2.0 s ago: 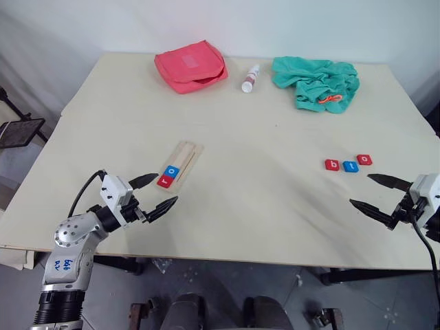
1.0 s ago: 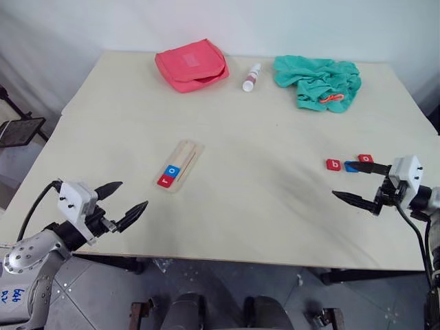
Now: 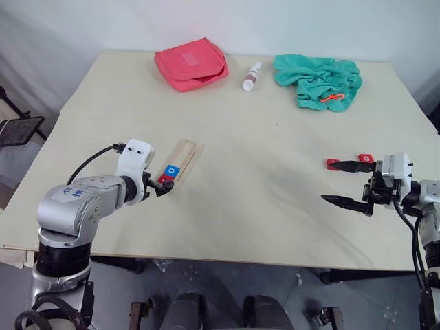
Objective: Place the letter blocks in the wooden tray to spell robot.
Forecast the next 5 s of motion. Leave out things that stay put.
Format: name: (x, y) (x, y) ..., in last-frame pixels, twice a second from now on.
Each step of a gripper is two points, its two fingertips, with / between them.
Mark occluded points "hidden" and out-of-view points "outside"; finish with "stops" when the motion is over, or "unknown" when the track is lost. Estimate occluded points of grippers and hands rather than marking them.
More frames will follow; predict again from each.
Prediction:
wooden tray: (180, 166) (184, 164) (184, 165) (185, 165) (185, 166) (186, 166) (187, 167) (187, 170) stops
red letter r block: (166, 180) (170, 179) (168, 178) (167, 177) (167, 177) (168, 177) (171, 181) (172, 185) stops
blue letter o block: (172, 171) (176, 170) (175, 170) (175, 169) (175, 169) (176, 170) (178, 172) (179, 175) stops
left gripper: (150, 172)/(173, 184) (157, 174)/(180, 186) (158, 172)/(179, 182) (159, 171)/(177, 179) (159, 170)/(176, 178) (158, 169)/(179, 180) (161, 171)/(182, 182) (163, 174)/(185, 186) (164, 175)/(186, 187) stops

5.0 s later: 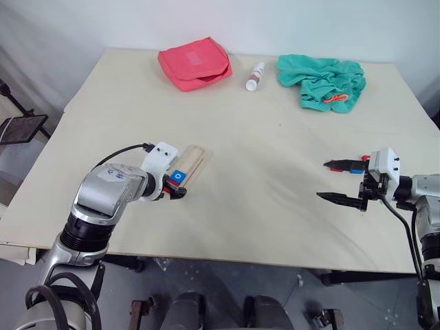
wooden tray: (186, 171) (203, 171) (252, 184) (265, 206) (268, 210) (266, 210) (269, 210) (265, 208) (266, 208) (263, 208) (262, 208)
red letter r block: (170, 186) (184, 182) (223, 188) (235, 203) (239, 203) (239, 202) (241, 202) (238, 201) (239, 201) (235, 201) (235, 201)
blue letter o block: (177, 177) (193, 175) (237, 185) (249, 203) (253, 204) (252, 204) (254, 204) (252, 204) (252, 204) (249, 203) (248, 203)
left gripper: (164, 178)/(186, 190) (178, 175)/(196, 191) (223, 178)/(232, 202) (238, 193)/(241, 219) (242, 189)/(244, 216) (241, 169)/(245, 197) (212, 162)/(218, 193) (206, 181)/(207, 216) (207, 184)/(207, 218) (212, 184)/(212, 219) (211, 185)/(213, 220)
right gripper: (323, 164)/(316, 193) (325, 167)/(318, 196) (334, 179)/(327, 210) (350, 197)/(342, 230) (354, 199)/(344, 231) (356, 192)/(343, 223) (371, 167)/(342, 188) (374, 185)/(341, 191) (375, 186)/(341, 190) (354, 164)/(323, 167) (347, 164)/(316, 166)

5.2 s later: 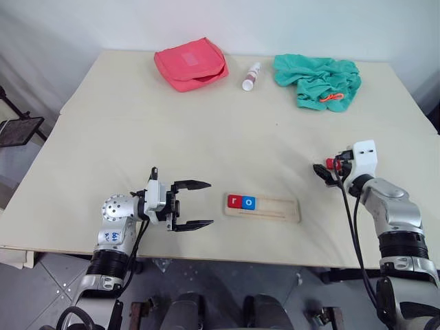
red letter b block: (333, 164) (333, 176) (334, 190) (335, 204) (335, 214) (335, 214) (334, 214) (330, 213) (305, 204) (268, 201) (263, 204)
left gripper: (211, 186)/(214, 221) (210, 186)/(212, 221) (208, 187)/(210, 222) (207, 187)/(208, 223) (208, 186)/(208, 222) (209, 184)/(209, 219) (207, 184)/(207, 220) (203, 186)/(204, 222) (198, 185)/(199, 220) (195, 179)/(196, 214) (192, 184)/(194, 219)
right gripper: (344, 164)/(313, 165) (343, 175)/(316, 176) (344, 190)/(322, 190) (345, 204)/(325, 202) (349, 213)/(317, 210) (345, 202)/(326, 222) (337, 203)/(330, 225) (329, 205)/(330, 223) (307, 198)/(306, 212) (270, 194)/(268, 209) (265, 197)/(263, 212)

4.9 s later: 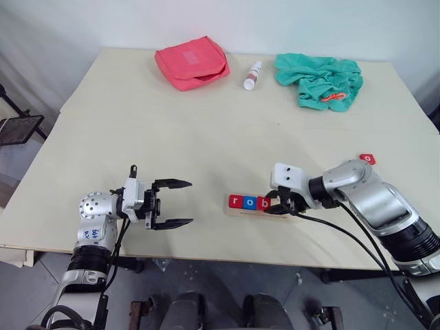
left gripper: (192, 184)/(194, 219) (194, 183)/(195, 218) (196, 182)/(197, 217) (196, 182)/(197, 218) (196, 183)/(198, 219) (198, 181)/(200, 216) (200, 179)/(201, 214) (201, 181)/(201, 217) (200, 185)/(200, 221) (196, 190)/(197, 226) (195, 190)/(197, 227)
right gripper: (265, 196)/(264, 211) (267, 198)/(265, 214) (269, 200)/(267, 216) (268, 208)/(266, 214) (275, 204)/(272, 211) (341, 190)/(324, 205) (390, 183)/(362, 194) (396, 173)/(366, 178) (390, 158)/(359, 161) (386, 155)/(359, 156) (380, 159)/(358, 159)

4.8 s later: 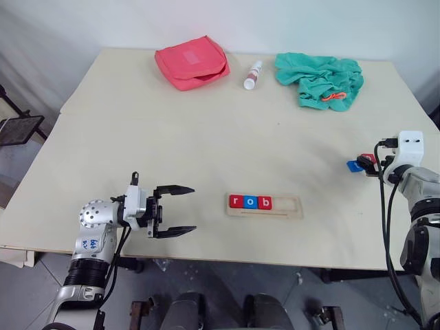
right gripper: (381, 159)/(357, 159) (379, 159)/(360, 158) (378, 158)/(358, 157) (376, 157)/(356, 156) (375, 155)/(353, 155) (395, 147)/(368, 144) (395, 169)/(366, 162) (392, 162)/(365, 156) (383, 158)/(361, 152) (380, 158)/(359, 154) (377, 159)/(357, 157)

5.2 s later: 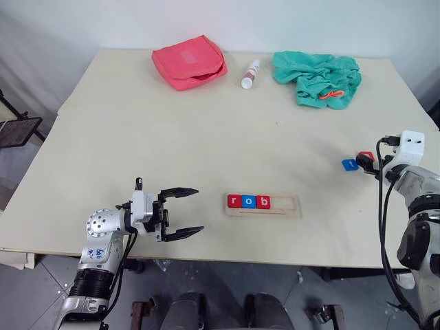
red letter o block: (366, 157) (368, 159) (370, 163) (363, 189) (348, 208) (342, 213) (340, 213) (340, 213) (339, 213) (339, 210) (338, 201)
left gripper: (199, 191)/(204, 227) (199, 190)/(204, 226) (200, 189)/(205, 225) (200, 194)/(201, 230) (201, 195)/(201, 230) (202, 195)/(201, 231) (200, 194)/(200, 230) stops
right gripper: (376, 159)/(357, 158) (378, 163)/(359, 162) (380, 167)/(362, 167) (373, 195)/(355, 194) (357, 214)/(339, 213) (353, 215)/(326, 218) (352, 206)/(330, 220) (349, 197)/(341, 224) (337, 200)/(333, 226) (336, 200)/(333, 219) (336, 193)/(333, 208)

